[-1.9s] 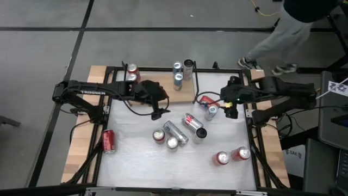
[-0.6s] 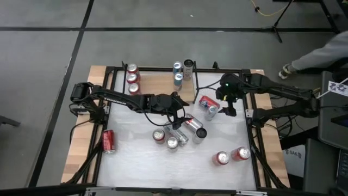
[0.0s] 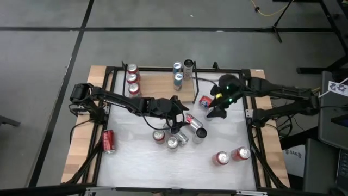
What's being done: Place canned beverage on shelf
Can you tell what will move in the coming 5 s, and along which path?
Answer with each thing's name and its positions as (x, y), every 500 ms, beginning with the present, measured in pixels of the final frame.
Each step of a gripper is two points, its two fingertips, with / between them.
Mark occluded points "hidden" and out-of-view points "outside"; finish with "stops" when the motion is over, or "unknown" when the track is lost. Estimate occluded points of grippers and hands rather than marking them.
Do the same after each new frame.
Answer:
robot's left gripper: (189, 110)/(191, 123) (187, 117)/(188, 131) (186, 118)/(187, 131) (186, 118)/(187, 131) (186, 118)/(187, 131) (186, 118)/(187, 131) (186, 117)/(187, 131) (186, 117)/(187, 131) (186, 117)/(187, 131) (181, 114)/(182, 128) (166, 104)/(166, 119)
robot's right gripper: (207, 117)/(208, 108) (204, 129)/(208, 118) (197, 137)/(203, 125) (194, 137)/(202, 125) (194, 134)/(204, 124) (194, 135)/(203, 125) (195, 136)/(205, 126) (196, 136)/(204, 127) (197, 136)/(203, 129) (196, 133)/(200, 125) (190, 109)/(191, 99)

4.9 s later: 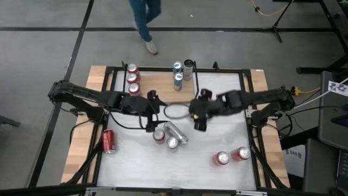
robot's left gripper: (168, 106)/(168, 121) (160, 99)/(161, 113) (158, 99)/(158, 113) stops
robot's right gripper: (190, 115)/(193, 105) (189, 91)/(190, 81) (191, 83)/(191, 74) (189, 84)/(189, 76) (188, 85)/(188, 77) (188, 83)/(188, 75) (187, 83)/(187, 75) (188, 81)/(188, 74) (188, 82)/(188, 73) (188, 82)/(188, 72) (187, 79)/(187, 68)

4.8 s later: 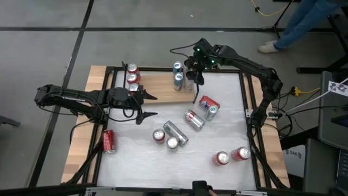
robot's left gripper: (158, 99)/(158, 113) (158, 100)/(158, 114) (156, 110)/(156, 124) (153, 121)/(151, 135) (151, 126)/(149, 140) stops
robot's right gripper: (188, 79)/(188, 69) (183, 85)/(182, 74) (181, 108)/(179, 97) (195, 133)/(192, 121) (203, 163)/(203, 149) (215, 176)/(217, 161) (221, 173)/(222, 159) (223, 166)/(225, 153) (224, 163)/(226, 150) (222, 165)/(223, 152) (223, 161)/(224, 149)

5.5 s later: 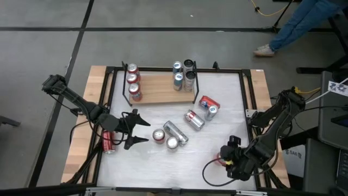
robot's right gripper: (222, 165)/(223, 152) (222, 164)/(223, 151) (221, 164)/(223, 151) (219, 163)/(221, 151) (217, 166)/(218, 153) (216, 168)/(217, 155) (214, 166)/(215, 156) (213, 167)/(214, 156) (214, 169)/(215, 157) (218, 173)/(217, 158) (219, 173)/(215, 157)

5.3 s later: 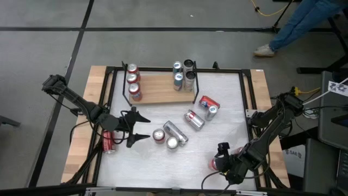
red soda can: (217, 164) (214, 161) (210, 158) (201, 144) (185, 108) (172, 86) (164, 84) (160, 87) (162, 90) stops
robot's left gripper: (151, 122)/(150, 136) (151, 120)/(151, 134) (150, 119)/(149, 133) (148, 111)/(145, 125) (150, 101)/(148, 115) (152, 97)/(150, 110) stops
robot's right gripper: (219, 174)/(216, 158) (218, 173)/(215, 158) (213, 169)/(211, 157) (202, 151)/(199, 139) (185, 109)/(183, 97) (175, 88)/(174, 77) (163, 85)/(161, 74) (160, 91)/(159, 81) (164, 94)/(162, 85) stops

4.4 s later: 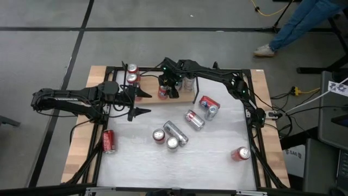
red soda can: (163, 91) (164, 91) (164, 90) (164, 90) (164, 90) (164, 90) (164, 90) (164, 90) (164, 91) (163, 90) (157, 83)
robot's left gripper: (152, 97)/(151, 110) (152, 97)/(151, 110) (153, 94)/(152, 109) (154, 88)/(155, 102) (168, 77)/(170, 89) (167, 79)/(169, 90) (166, 79)/(167, 90) (163, 82)/(164, 93) (163, 83)/(164, 94) (163, 83)/(163, 91) (156, 75)/(157, 83)
robot's right gripper: (165, 94)/(163, 85) (164, 95)/(162, 84) (163, 91)/(161, 80) (174, 86)/(172, 72) (194, 92)/(191, 79) (203, 91)/(205, 77) (203, 94)/(205, 82) stops

